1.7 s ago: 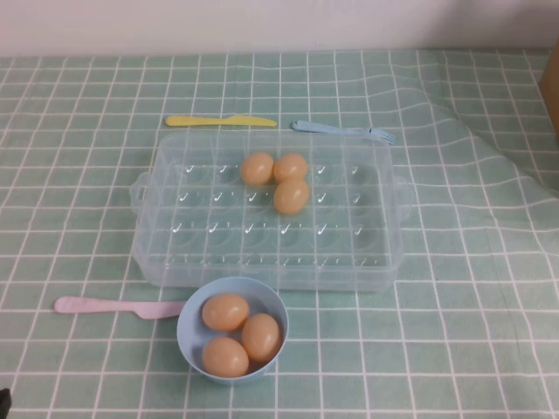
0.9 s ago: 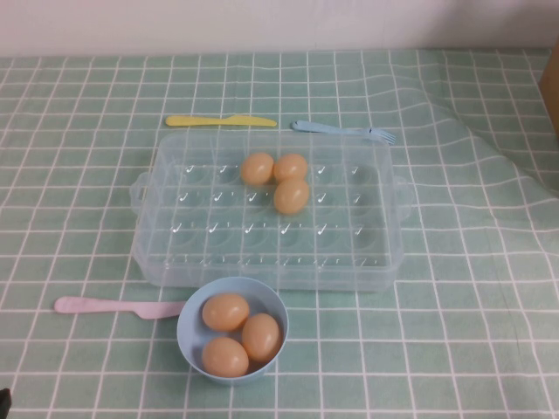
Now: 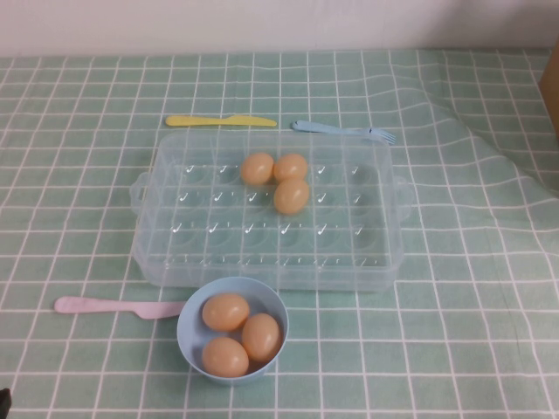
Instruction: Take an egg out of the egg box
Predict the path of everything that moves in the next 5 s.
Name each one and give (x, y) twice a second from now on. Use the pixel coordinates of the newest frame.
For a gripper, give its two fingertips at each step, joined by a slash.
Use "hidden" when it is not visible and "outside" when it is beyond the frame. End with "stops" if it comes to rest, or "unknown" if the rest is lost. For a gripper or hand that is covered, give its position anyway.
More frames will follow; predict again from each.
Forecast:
brown egg: (291, 196) (291, 196) (291, 196) (291, 196) (291, 196) (291, 196) (291, 196) (291, 196) (291, 192) (291, 167) (276, 241)
robot's right gripper: outside outside outside (488, 298)/(488, 298) (291, 236)/(296, 234) (273, 198)/(317, 194) (267, 194)/(310, 192) (271, 188)/(309, 185) (275, 197)/(310, 195) (278, 180)/(310, 175) (257, 259)/(290, 239)

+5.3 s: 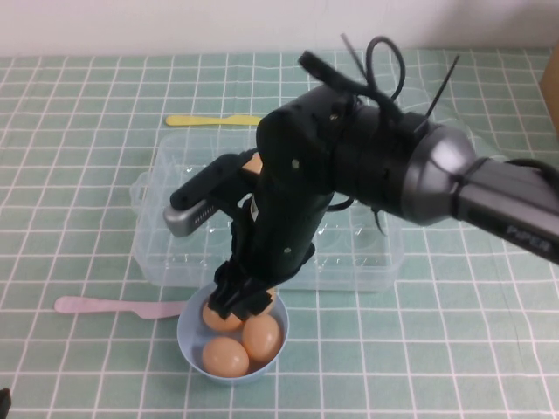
robot's right gripper: (240, 309)/(266, 282) (240, 314)/(262, 285) (243, 323)/(270, 286) (259, 300)/(293, 262) (351, 331)/(358, 323) (505, 417)/(505, 417) (526, 382)/(527, 382) outside outside outside outside

